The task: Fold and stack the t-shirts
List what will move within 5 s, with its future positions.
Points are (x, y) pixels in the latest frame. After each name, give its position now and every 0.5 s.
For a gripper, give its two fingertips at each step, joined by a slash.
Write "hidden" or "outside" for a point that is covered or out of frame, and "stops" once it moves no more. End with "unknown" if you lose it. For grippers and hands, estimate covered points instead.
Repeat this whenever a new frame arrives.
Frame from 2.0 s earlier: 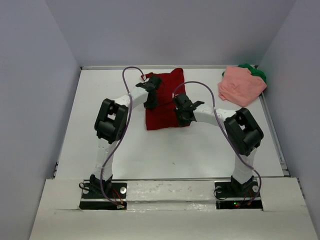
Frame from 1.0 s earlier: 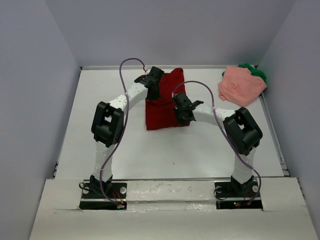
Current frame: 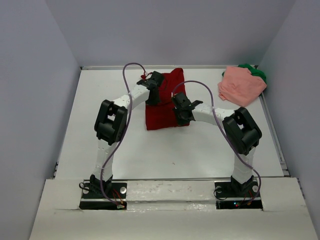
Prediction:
robot's left gripper: (153, 105)/(153, 105) (155, 107)/(155, 107) (153, 102)/(153, 102) (147, 92)/(147, 92) (142, 83)/(142, 83) (129, 72)/(129, 72) (123, 81)/(123, 81) (125, 81)/(125, 81) (126, 83)/(126, 83) (131, 86)/(131, 86) (149, 96)/(149, 96)
robot's right gripper: (180, 124)/(180, 124) (180, 124)/(180, 124) (179, 124)/(179, 124) (179, 124)/(179, 124) (180, 123)/(180, 123) (170, 103)/(172, 103) (168, 104)/(168, 104) (172, 96)/(172, 96) (169, 92)/(169, 92) (176, 92)/(176, 92) (181, 84)/(181, 84)

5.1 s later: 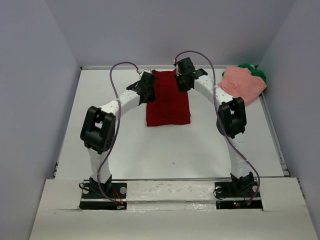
dark red t-shirt: (167, 97) (167, 97) (167, 97) (167, 97) (168, 98) (169, 104) (173, 117) (175, 125) stops
robot's left gripper: (152, 99)/(152, 99) (158, 89)/(158, 89) (153, 93)/(153, 93) (152, 93)/(152, 93) (152, 97)/(152, 97) (151, 103)/(151, 103) (147, 121)/(147, 121) (154, 132)/(154, 132) (157, 135)/(157, 135) (150, 131)/(152, 130) (146, 138)/(159, 135)
robot's right gripper: (181, 91)/(181, 91) (180, 94)/(180, 94) (184, 93)/(184, 93) (185, 95)/(185, 95) (184, 96)/(184, 96) (187, 102)/(187, 102) (193, 122)/(193, 122) (197, 130)/(197, 130) (193, 123)/(193, 123) (198, 119)/(199, 119) (194, 130)/(209, 131)

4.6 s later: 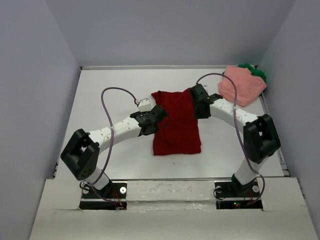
dark red t-shirt: (176, 122) (176, 122) (176, 122) (176, 122) (176, 122) (176, 123) (176, 123) (176, 125) (174, 128) (174, 132) (174, 135)
robot's left gripper: (148, 130)/(152, 129) (147, 142)/(159, 139) (152, 157)/(163, 154) (149, 154)/(160, 151) (152, 152)/(158, 150) (155, 151)/(155, 151) (155, 151)/(155, 151) (153, 151)/(153, 151) (151, 151)/(151, 151) (150, 159)/(150, 159) (150, 161)/(150, 161)
robot's right gripper: (198, 117)/(202, 117) (194, 135)/(208, 136) (198, 155)/(209, 160) (198, 154)/(209, 159) (197, 152)/(209, 157) (195, 148)/(206, 153) (198, 150)/(199, 150) (197, 152)/(197, 152) (197, 155)/(197, 155) (196, 164)/(196, 164) (198, 164)/(198, 164)

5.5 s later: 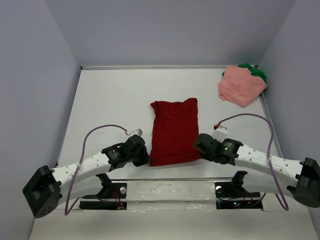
dark red t-shirt: (175, 133) (176, 126) (177, 119) (177, 113) (178, 109) (177, 108) (177, 106) stops
robot's left gripper: (151, 161)/(151, 161) (153, 152)/(153, 152) (164, 120)/(164, 120) (155, 102)/(155, 102) (160, 97)/(160, 97) (158, 92)/(158, 92) (161, 90)/(161, 90) (158, 83)/(170, 83) (161, 89)/(174, 90) (155, 82)/(170, 82) (157, 86)/(161, 86)
robot's right gripper: (202, 153)/(202, 153) (200, 146)/(200, 146) (199, 114)/(199, 114) (196, 93)/(196, 93) (196, 88)/(196, 88) (198, 91)/(198, 91) (199, 94)/(199, 94) (202, 97)/(202, 97) (202, 98)/(202, 98) (197, 90)/(208, 89) (187, 84)/(187, 84)

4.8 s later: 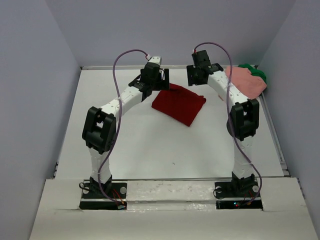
dark red t-shirt: (178, 104) (178, 104) (178, 104) (178, 105) (178, 117) (178, 129) stops
robot's left gripper: (152, 84)/(167, 84) (157, 82)/(157, 82) (154, 83)/(154, 83) (152, 83)/(152, 83) (150, 84)/(150, 84) (154, 86)/(154, 86) (158, 92)/(158, 92) (159, 110)/(159, 110) (163, 132)/(163, 132) (166, 135)/(166, 135) (167, 130)/(167, 130)
robot's right gripper: (192, 84)/(202, 83) (183, 96)/(183, 96) (172, 101)/(172, 101) (167, 108)/(167, 108) (170, 122)/(170, 122) (178, 141)/(178, 141) (171, 132)/(171, 132) (188, 120)/(188, 120) (200, 120)/(200, 120) (196, 122)/(196, 122) (197, 131)/(197, 131)

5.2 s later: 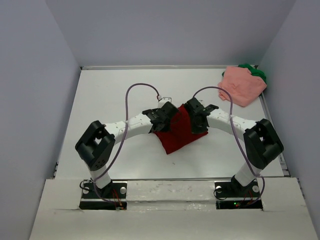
robot's left gripper: (164, 128)/(164, 128) (161, 127)/(161, 127) (157, 124)/(157, 124) (153, 123)/(153, 123) (153, 119)/(153, 119) (149, 127)/(149, 127) (145, 117)/(145, 117) (149, 124)/(149, 124) (167, 130)/(167, 130) (172, 134)/(172, 134) (172, 134)/(172, 134)
robot's right gripper: (196, 133)/(196, 133) (195, 134)/(195, 134) (194, 135)/(194, 135) (194, 135)/(194, 135) (193, 136)/(193, 136) (193, 136)/(193, 136) (195, 126)/(195, 126) (196, 115)/(196, 115) (198, 117)/(198, 117) (193, 116)/(193, 116) (193, 122)/(193, 122)

